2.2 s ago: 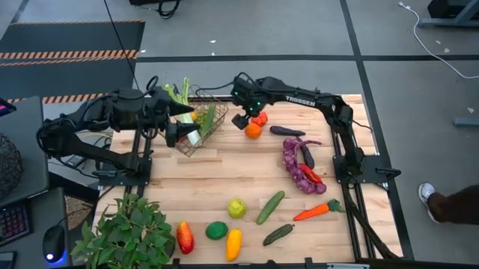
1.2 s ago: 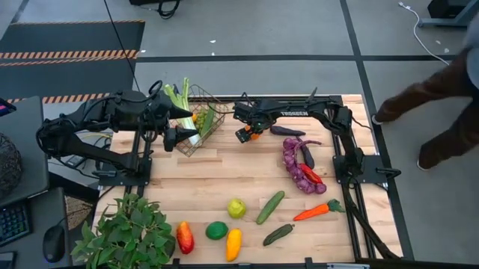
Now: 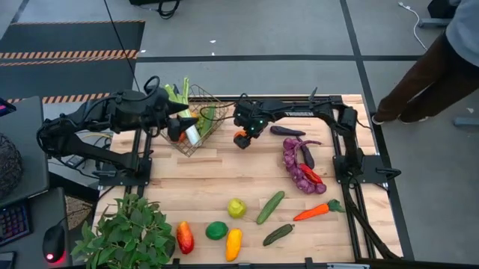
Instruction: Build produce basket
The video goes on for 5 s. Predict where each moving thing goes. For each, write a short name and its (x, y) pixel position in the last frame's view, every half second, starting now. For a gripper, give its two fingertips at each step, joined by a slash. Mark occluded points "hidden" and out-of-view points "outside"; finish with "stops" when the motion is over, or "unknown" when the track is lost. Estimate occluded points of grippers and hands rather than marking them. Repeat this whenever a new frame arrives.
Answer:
orange: (242, 137) (223, 116) (212, 113) (203, 116) (198, 112) (197, 105) stops
red-orange tomato: hidden (260, 118) (260, 118) (260, 118) (260, 118) (260, 118) (260, 118) (258, 120) (249, 121) (233, 114) (222, 101)
robot's left gripper: (189, 107)/(199, 119) (186, 97)/(199, 107) (192, 98)/(204, 109) (195, 104)/(205, 117) (192, 97)/(204, 109) (191, 93)/(204, 104) stops
robot's right gripper: (240, 146)/(248, 139) (224, 128)/(232, 123) (210, 111)/(219, 110) (211, 104)/(223, 102) (231, 110)/(244, 107) (249, 111)/(262, 108) (254, 117)/(268, 111) (251, 125)/(265, 120) (246, 125)/(258, 122) (227, 116)/(238, 113) (215, 105)/(226, 101)

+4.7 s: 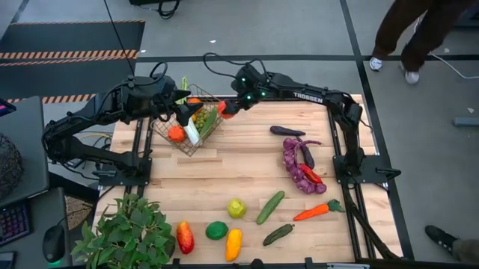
red-orange tomato: (226, 109) (219, 96) (211, 99) (207, 108) stops
robot's left gripper: (191, 93)/(203, 104) (191, 93)/(204, 104) (191, 93)/(204, 103) (191, 93)/(203, 104) (191, 95)/(203, 105) (193, 95)/(205, 106) (211, 109)/(220, 121) (209, 109)/(217, 121) (208, 108)/(217, 121) (207, 107)/(217, 116) (206, 105)/(217, 114)
robot's right gripper: (222, 113)/(233, 109) (214, 102)/(225, 97) (207, 103)/(220, 96) (209, 102)/(221, 95) (236, 106)/(248, 101) (265, 113)/(278, 106) (275, 122)/(286, 111) (281, 137)/(290, 126) (276, 138)/(283, 127) (274, 137)/(281, 128) (277, 134)/(280, 130)

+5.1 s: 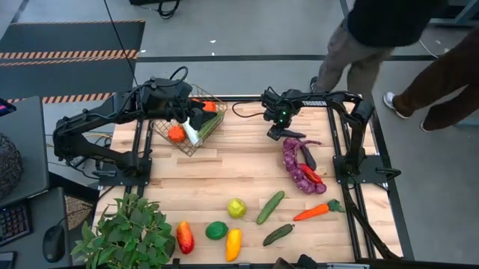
dark purple eggplant: (288, 133) (257, 123) (226, 111) (217, 104) (216, 101) (209, 101) (204, 104) (203, 108) (198, 115) (195, 119) (195, 119)
robot's left gripper: (206, 105)/(217, 114) (204, 102)/(215, 112) (191, 90)/(202, 99) (193, 92)/(202, 102) (192, 91)/(201, 103) (193, 94)/(201, 106) (188, 99)/(196, 112) (188, 97)/(196, 111) (197, 105)/(206, 117) (215, 128)/(220, 146) (233, 158)/(231, 178)
robot's right gripper: (277, 134)/(280, 130) (246, 119)/(251, 117) (212, 105)/(216, 105) (215, 92)/(219, 95) (219, 90)/(222, 95) (207, 90)/(210, 96) (206, 94)/(210, 98) (202, 89)/(212, 94) (237, 94)/(247, 89) (268, 120)/(278, 112) (283, 134)/(291, 125)

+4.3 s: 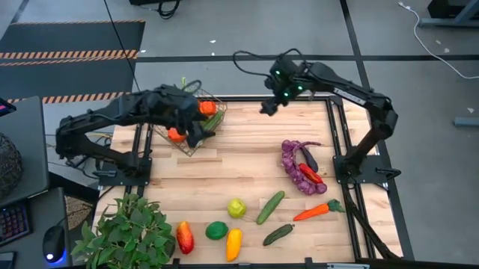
robot's left gripper: (208, 119)/(215, 134) (229, 143)/(230, 162) (236, 174)/(227, 193) (237, 192)/(225, 209) (251, 196)/(240, 213) (249, 199)/(239, 217) (245, 199)/(234, 216) (240, 198)/(229, 213) (229, 188)/(222, 200) (216, 163)/(210, 175) (209, 126)/(210, 141)
robot's right gripper: (261, 113)/(271, 105) (275, 127)/(283, 117) (296, 146)/(307, 139) (293, 162)/(306, 156) (295, 178)/(309, 169) (299, 183)/(312, 173) (299, 182)/(312, 172) (299, 182)/(312, 172) (298, 180)/(311, 170) (297, 176)/(309, 166) (296, 175)/(309, 165)

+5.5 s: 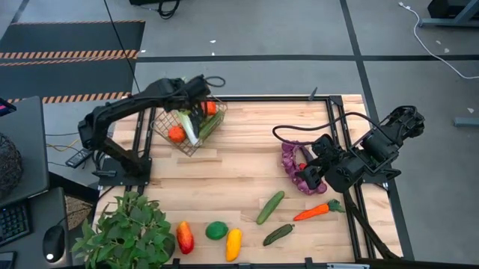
yellow-green pear: (186, 107) (184, 106) (190, 123) (193, 134) (193, 134) hidden (193, 134) stops
robot's left gripper: (189, 97)/(197, 109) (186, 96)/(195, 108) (185, 95)/(195, 111) (186, 101)/(198, 116) (204, 121)/(213, 135) (216, 162)/(219, 178) (210, 189)/(210, 210) (208, 205)/(208, 226) (212, 215)/(212, 238) (212, 220)/(211, 243) (214, 221)/(214, 243)
robot's right gripper: (296, 174)/(309, 164) (296, 174)/(309, 165) (296, 174)/(308, 165) (296, 174)/(309, 164) (294, 178)/(307, 168) (287, 193)/(299, 182) (291, 199)/(302, 188) (294, 204)/(304, 192) (292, 207)/(301, 194) (289, 208)/(298, 196) (291, 212)/(300, 199)

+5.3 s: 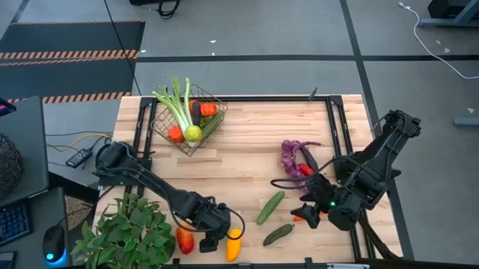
dark green lime: hidden hidden hidden hidden hidden hidden hidden hidden (205, 101) (202, 103) (203, 122)
robot's left gripper: (215, 220)/(216, 242) (216, 220)/(217, 241) (215, 217)/(216, 238) (215, 216)/(215, 237) (213, 216)/(214, 235) (210, 215)/(212, 229) (213, 183)/(219, 195) (203, 128)/(213, 138) (198, 105)/(209, 111) (193, 95)/(207, 104) (198, 102)/(212, 113)
robot's right gripper: (291, 212)/(300, 200) (292, 212)/(300, 200) (292, 213)/(300, 200) (292, 213)/(300, 200) (292, 213)/(300, 200) (292, 212)/(300, 200) (290, 210)/(299, 197) (284, 197)/(294, 185) (280, 189)/(290, 176) (276, 182)/(287, 170) (275, 178)/(286, 167)

